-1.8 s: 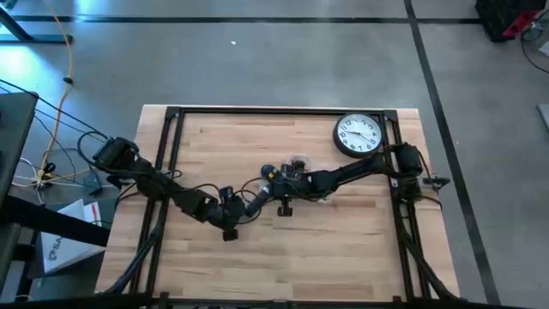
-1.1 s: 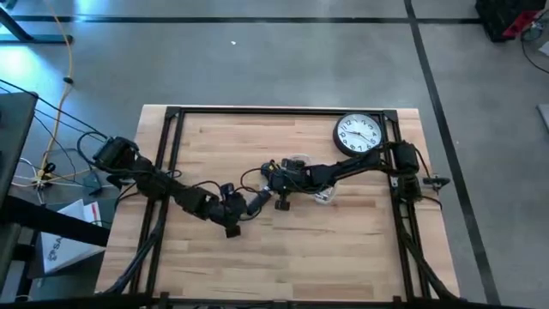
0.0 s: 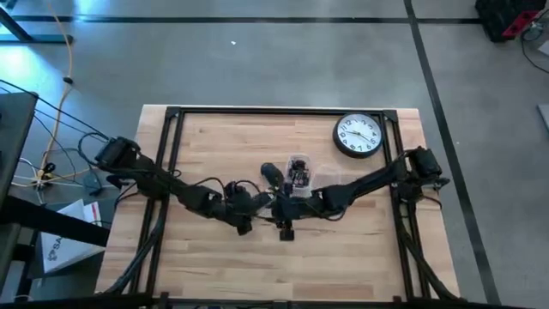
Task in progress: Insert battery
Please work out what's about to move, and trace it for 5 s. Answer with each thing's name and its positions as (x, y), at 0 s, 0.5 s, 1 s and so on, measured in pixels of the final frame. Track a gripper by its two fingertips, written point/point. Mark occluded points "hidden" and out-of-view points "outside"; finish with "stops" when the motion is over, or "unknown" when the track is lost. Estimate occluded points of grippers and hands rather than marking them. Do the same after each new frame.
black remote control: (259, 203) (260, 201) (260, 204) (262, 211) (264, 220) (262, 222) (256, 226) (319, 258) (353, 258) (365, 258) (371, 258)
left gripper: (255, 197)/(262, 208) (256, 197)/(263, 207) (256, 200)/(263, 210) (257, 207)/(261, 217) (262, 215)/(264, 226) (264, 216)/(265, 227) (270, 215)/(266, 230) (261, 208)/(256, 226) (269, 221)/(266, 238) (278, 217)/(277, 232) (284, 213)/(284, 228)
right gripper: (265, 193)/(263, 208) (267, 200)/(265, 224) (269, 205)/(272, 230) (273, 209)/(278, 231) (270, 209)/(277, 229) (268, 211)/(274, 229) (262, 220)/(263, 228) (321, 251)/(324, 264) (357, 251)/(361, 264) (369, 251)/(374, 264) (375, 250)/(381, 264)

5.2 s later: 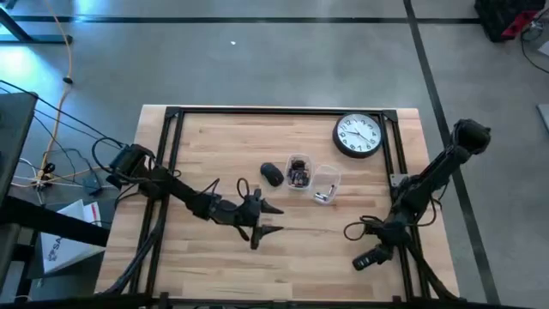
left gripper: (284, 212)/(284, 227) (285, 206)/(285, 221) (287, 191)/(288, 206) (289, 175)/(291, 188) (290, 167)/(291, 182) (289, 183)/(290, 198) (277, 186)/(277, 201) (261, 167)/(256, 179) (260, 167)/(256, 177) (261, 169)/(257, 178) (252, 151)/(253, 164)
right gripper: (375, 249)/(380, 264) (376, 248)/(382, 265) (374, 242)/(382, 259) (375, 237)/(382, 251) (353, 240)/(357, 243) (370, 247)/(373, 250) (366, 258)/(368, 261) (347, 248)/(350, 250) (342, 228)/(343, 230) (327, 201)/(329, 204) (301, 178)/(302, 181)

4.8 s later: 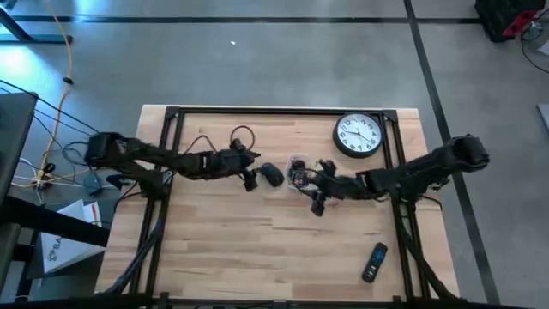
clear plastic battery box: (312, 179) (312, 179) (312, 179) (324, 186) (340, 198) (360, 203) (369, 205) stops
black computer mouse: (272, 174) (272, 174) (272, 174) (272, 174) (272, 174) (272, 174) (272, 174) (272, 174) (276, 180) (279, 183) (281, 186)
left gripper: (261, 154)/(260, 168) (237, 145)/(242, 158) (236, 160)/(240, 173) (235, 164)/(239, 177) (234, 168)/(238, 182) (232, 167)/(236, 181) (235, 155)/(242, 167) (251, 149)/(257, 159) (260, 166)/(264, 174) (256, 172)/(259, 182) (248, 174)/(251, 188)
right gripper: (307, 179)/(308, 182) (290, 176)/(292, 179) (287, 168)/(289, 171) (297, 177)/(299, 180) (312, 192)/(314, 195) (332, 201)/(334, 203) (331, 195)/(332, 198) (326, 185)/(328, 187) (334, 181)/(331, 188) (337, 178)/(335, 184) (340, 175)/(339, 179)

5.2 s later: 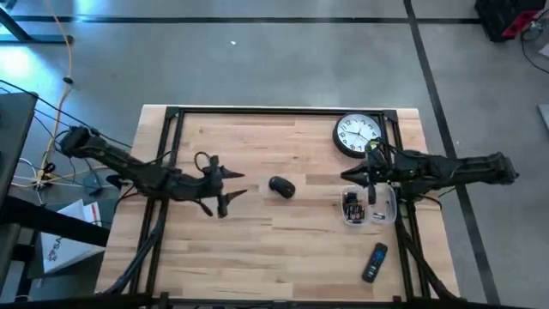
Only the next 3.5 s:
left gripper: (245, 175)/(248, 190) (228, 166)/(231, 179) (216, 174)/(214, 188) (219, 179)/(216, 191) (212, 193)/(211, 195) (216, 179)/(215, 182) stops

